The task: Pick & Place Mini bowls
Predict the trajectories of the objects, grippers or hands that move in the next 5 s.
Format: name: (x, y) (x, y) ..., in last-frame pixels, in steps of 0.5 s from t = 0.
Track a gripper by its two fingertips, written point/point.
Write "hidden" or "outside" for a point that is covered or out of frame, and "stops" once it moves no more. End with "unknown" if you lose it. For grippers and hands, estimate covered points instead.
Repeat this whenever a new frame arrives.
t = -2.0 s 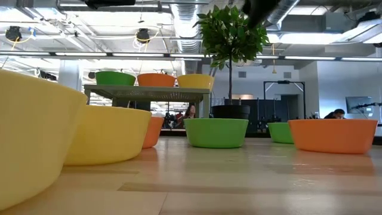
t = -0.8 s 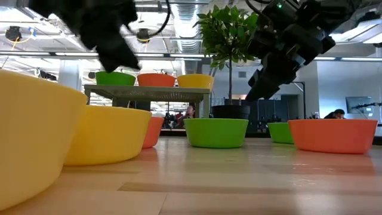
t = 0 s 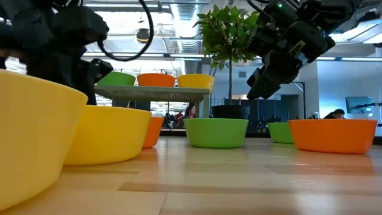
orange bowl: (132, 132) (115, 124) (147, 35) (150, 49) (152, 61) (153, 64) (153, 66) (153, 70) (154, 74) (155, 78) (155, 78)
robot's left gripper: (95, 111)/(86, 112) (95, 111)/(95, 111) (133, 18)/(133, 18) (153, 34)/(153, 34) (152, 51)/(152, 51) (153, 53)/(153, 53) (151, 59)/(151, 59) (156, 64)/(156, 64) (159, 46)/(159, 46) (159, 14)/(154, 9) (156, 9)/(151, 3)
robot's right gripper: (251, 92)/(247, 96) (251, 92)/(247, 96) (250, 91)/(246, 96) (249, 91)/(246, 95) (249, 91)/(246, 96) (249, 91)/(246, 96) (249, 91)/(246, 96) (249, 92)/(246, 96) (249, 91)/(245, 95) (246, 74)/(241, 79) (230, 105)/(227, 106)

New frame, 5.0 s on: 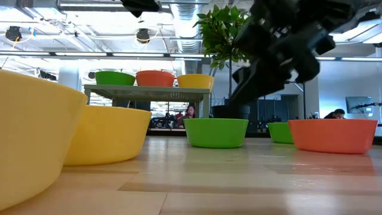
green bowl: (216, 133) (213, 131) (212, 132) (213, 129) (211, 121) (206, 116) (203, 114) (195, 113) (171, 96) (133, 49) (117, 44)
robot's left gripper: (156, 9)/(151, 3) (156, 10)/(152, 4) (156, 10)/(152, 4) (156, 9)/(152, 4) (177, 51)/(173, 47) (198, 86)/(195, 85) (195, 96)/(192, 96) (193, 97)/(192, 97) (162, 106)/(162, 106) (135, 23)/(135, 23) (116, 29)/(116, 29)
robot's right gripper: (230, 105)/(227, 106) (224, 115)/(221, 116) (228, 118)/(225, 119) (230, 123)/(230, 123) (207, 100)/(207, 101) (207, 101)/(207, 101) (205, 97)/(204, 97) (202, 94)/(202, 94) stops

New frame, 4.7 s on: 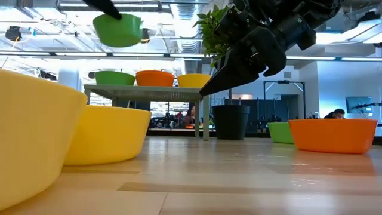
green bowl: (118, 30) (116, 52) (115, 67) (115, 71) (115, 76) stops
yellow bowl: (94, 135) (94, 135) (94, 135) (94, 135) (94, 135) (94, 135) (94, 135) (94, 135) (94, 135) (104, 134) (122, 133)
robot's left gripper: (121, 19)/(121, 19) (119, 44)/(119, 44) (122, 64)/(122, 64) (123, 63)/(123, 63) (131, 56)/(132, 56) (140, 35)/(139, 32) (136, 25)/(133, 21) stops
robot's right gripper: (201, 91)/(200, 92) (201, 91)/(200, 92) (201, 91)/(200, 92) (201, 91)/(200, 92) (201, 91)/(200, 92) (196, 75)/(194, 77) (194, 5)/(183, 17) (153, 67)/(142, 72) (146, 92)/(137, 96) (153, 113)/(141, 113) (152, 116)/(142, 116)

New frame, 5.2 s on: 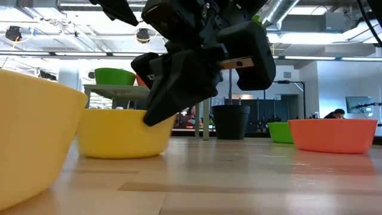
yellow bowl: (124, 133) (172, 65) (191, 59) (194, 58) (195, 65) (194, 72) (195, 77) stops
robot's left gripper: (136, 24)/(134, 21) (136, 24)/(134, 20) (137, 26)/(135, 21) (139, 28)/(137, 24) (140, 27)/(139, 22) (143, 22)/(141, 17) stops
robot's right gripper: (148, 116)/(147, 116) (176, 52)/(176, 52) (186, 51)/(186, 51) (187, 47)/(187, 47) (187, 58)/(188, 58) (185, 67)/(185, 67) (184, 67)/(185, 67) (183, 33)/(183, 33) (232, 25)/(232, 25) (274, 92)/(275, 92) (279, 124)/(283, 122)

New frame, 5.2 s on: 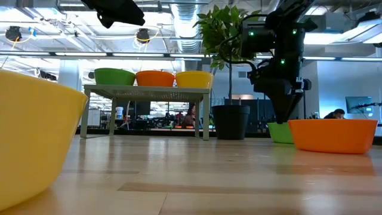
green bowl: (291, 133) (291, 132) (292, 132) (247, 121) (202, 109) (175, 101) (175, 97) (165, 95) (155, 92) (146, 91) (143, 77)
robot's left gripper: (143, 22)/(142, 17) (143, 22)/(142, 17) (144, 20)/(143, 15) (142, 16)/(139, 10) (153, 41)/(148, 36) (158, 72)/(153, 70) (151, 42)/(146, 38) (141, 56)/(135, 54) (142, 80)/(137, 79) (134, 79)/(134, 79) (129, 75)/(128, 75)
robot's right gripper: (278, 125)/(282, 123) (282, 127)/(284, 127) (284, 129)/(284, 129) (240, 87)/(240, 88) (195, 88)/(195, 88) (172, 86)/(172, 86) (173, 81)/(173, 81) (164, 76)/(164, 76) (157, 74)/(157, 74) (155, 73)/(155, 75) (189, 24)/(189, 27)

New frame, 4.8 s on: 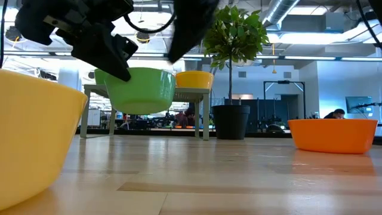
green bowl: (140, 91) (147, 56) (133, 59) (119, 63) (115, 65) (115, 70) (115, 75) stops
robot's left gripper: (129, 78)/(129, 78) (142, 42)/(141, 42) (135, 25)/(135, 25) (120, 55)/(120, 55) (122, 59)/(122, 59) (123, 67)/(124, 68) (133, 50)/(134, 49) (139, 30)/(136, 25) (138, 39)/(135, 33) (141, 34)/(137, 28) (141, 34)/(137, 28)
robot's right gripper: (169, 58)/(170, 61) (215, 30)/(215, 33) (225, 46)/(225, 50) (224, 47)/(224, 51) (224, 47)/(224, 51) (224, 47)/(224, 51) (224, 47)/(224, 51) (224, 47)/(224, 51) (247, 59)/(246, 65) (322, 76)/(321, 83) (337, 112)/(335, 115)

